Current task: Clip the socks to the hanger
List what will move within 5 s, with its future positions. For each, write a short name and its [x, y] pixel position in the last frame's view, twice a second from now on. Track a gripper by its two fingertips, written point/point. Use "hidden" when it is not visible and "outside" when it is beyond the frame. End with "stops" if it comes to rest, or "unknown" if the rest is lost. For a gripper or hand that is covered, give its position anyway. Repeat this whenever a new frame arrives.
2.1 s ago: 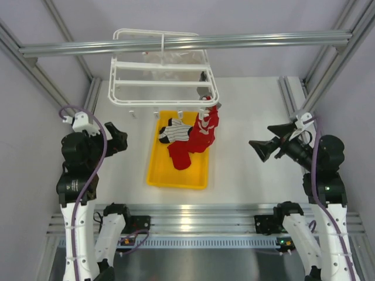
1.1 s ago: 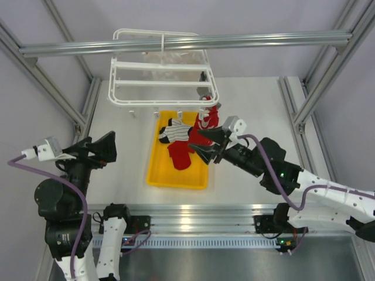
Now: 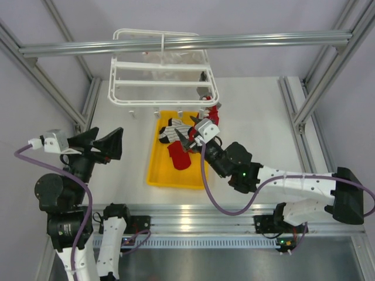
red sock with white pattern: [202, 133] [202, 133] [202, 133] [201, 135] [200, 134] [196, 138] [197, 136] [197, 136] [198, 136] [198, 135] [199, 133]
robot's left gripper: [97, 126]/[120, 126] [106, 128]/[128, 132] [124, 129]/[142, 140] [132, 118]/[144, 127] [136, 109]/[145, 118] [138, 82]/[146, 89] [176, 100]/[184, 109] [164, 119]/[172, 127] [168, 118]/[178, 122] [169, 115]/[178, 118] [174, 115]/[178, 116]
robot's right gripper: [175, 128]/[190, 116] [173, 118]/[186, 109] [178, 113]/[181, 111] [176, 119]/[179, 117] [174, 120]/[176, 117] [170, 120]/[172, 117] [171, 120]/[173, 117] [172, 121]/[174, 118] [172, 121]/[174, 118] [173, 121]/[175, 118] [175, 122]/[177, 119]

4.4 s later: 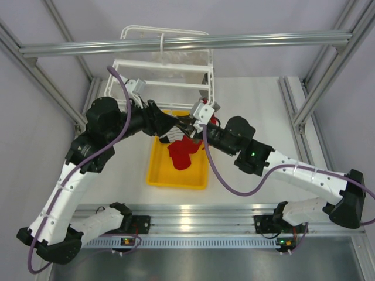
red Santa sock: [186, 151] [186, 151] [186, 151] [186, 151] [186, 151] [186, 151] [186, 151] [186, 151] [186, 151] [185, 154] [182, 160]
robot's left gripper: [168, 116]/[178, 119] [174, 115]/[179, 117] [176, 114]/[176, 114] stops
robot's right gripper: [173, 121]/[174, 118] [175, 122]/[177, 119] [177, 127]/[182, 119] [189, 150]/[192, 139] [190, 176]/[190, 170] [185, 168]/[184, 158] [177, 156]/[177, 155] [179, 168]/[179, 168] [181, 164]/[178, 150] [177, 159]/[177, 158] [179, 169]/[178, 169]

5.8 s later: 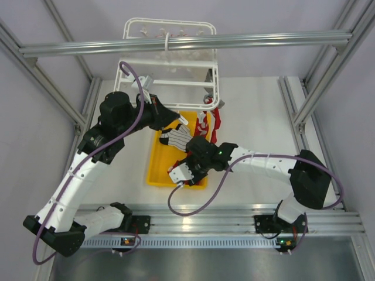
red Santa sock: [185, 169] [184, 171] [183, 172] [181, 173] [178, 174] [177, 173] [177, 173] [179, 171] stops
robot's right gripper: [192, 176]/[186, 166] [173, 166]/[172, 157] [170, 173]/[170, 163] [168, 171]/[168, 170] [157, 172]/[154, 162] [161, 171]/[162, 160] [163, 171]/[164, 162] [175, 169]/[175, 167] [172, 168]/[174, 159] [164, 164]/[169, 154] [167, 162]/[169, 159]

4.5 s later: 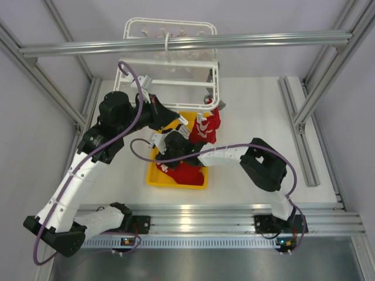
white clip hanger: [168, 65] [168, 65] [168, 64] [171, 64] [174, 65] [177, 66] [180, 67] [181, 67] stops
red Santa sock: [179, 170] [180, 169] [184, 168] [186, 163] [191, 156] [196, 150] [199, 146] stops
red sock with white pattern: [203, 132] [202, 132] [203, 132] [203, 132] [204, 133] [206, 134] [207, 134] [208, 134] stops
robot's left gripper: [177, 114]/[177, 114] [177, 114]/[177, 114] [178, 114]/[178, 114] [178, 114]/[178, 114] [180, 114]/[180, 114] [183, 116]/[183, 116] [184, 117]/[184, 117] [185, 117]/[185, 117] stops
robot's right gripper: [164, 164]/[169, 155] [168, 162]/[168, 160] [174, 163]/[174, 162] [178, 160]/[178, 159] [193, 147]/[194, 146] [198, 141]/[199, 140] [200, 133]/[201, 132] [200, 133]/[201, 132] [202, 131]/[203, 130] [199, 134]/[199, 134] [199, 132]/[199, 132]

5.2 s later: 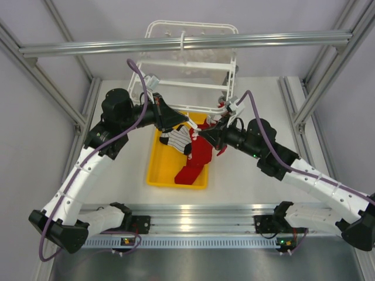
red Santa sock: [201, 146] [201, 146] [201, 146] [201, 145] [200, 145] [202, 142] [204, 138] [210, 133] [201, 136] [185, 135] [178, 132]
red sock with white pattern: [211, 134] [212, 134] [212, 135] [212, 134] [212, 135] [212, 133] [212, 132] [221, 130] [215, 133] [203, 141] [198, 142]
robot's left gripper: [188, 118]/[188, 118] [188, 118]/[188, 118] [188, 118]/[188, 118] [188, 119]/[188, 119] [188, 119]/[188, 119] [186, 126]/[191, 130] [177, 126]/[185, 133] [161, 126]/[169, 130] [163, 121]/[171, 124] [164, 113]/[172, 117] [167, 113]/[171, 115]
robot's right gripper: [200, 131]/[200, 131] [200, 131]/[201, 130] [200, 131]/[200, 131] [200, 130]/[201, 129] [200, 130]/[200, 130] [200, 127]/[201, 127] [203, 124]/[204, 124] [213, 120]/[213, 120] [213, 124]/[217, 121] [210, 136]/[213, 130] [204, 135]/[206, 130]

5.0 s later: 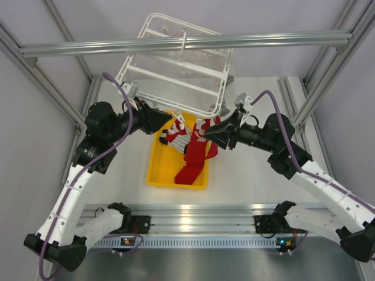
white clip hanger: [178, 66] [180, 64] [181, 62] [181, 62] [178, 64] [178, 65] [178, 63] [178, 62] [181, 63] [185, 62] [188, 61]
red Santa sock: [178, 132] [192, 137] [196, 135] [192, 134] [186, 133] [180, 135] [180, 136] [181, 136] [187, 136] [190, 135] [192, 135]
red sock with white pattern: [197, 142] [209, 139] [213, 134] [209, 138] [203, 140] [200, 142] [202, 140] [202, 141] [207, 140] [209, 140] [212, 140]
robot's left gripper: [168, 113]/[171, 115] [171, 114]/[173, 116] [167, 112]/[172, 114] [166, 110]/[173, 113] [172, 113]/[176, 115] [174, 114]/[177, 116] [177, 116]/[181, 118] [171, 116]/[177, 120] [157, 112]/[167, 117] [158, 104]/[169, 109] [166, 104]/[169, 104]
robot's right gripper: [203, 134]/[206, 129] [203, 121]/[209, 116] [209, 115]/[214, 113] [212, 116]/[216, 113] [211, 121]/[214, 118] [201, 121]/[205, 113] [190, 121]/[196, 106] [191, 114]/[194, 108] [197, 113]/[199, 107] [202, 113]/[204, 107] [204, 112]/[206, 106]

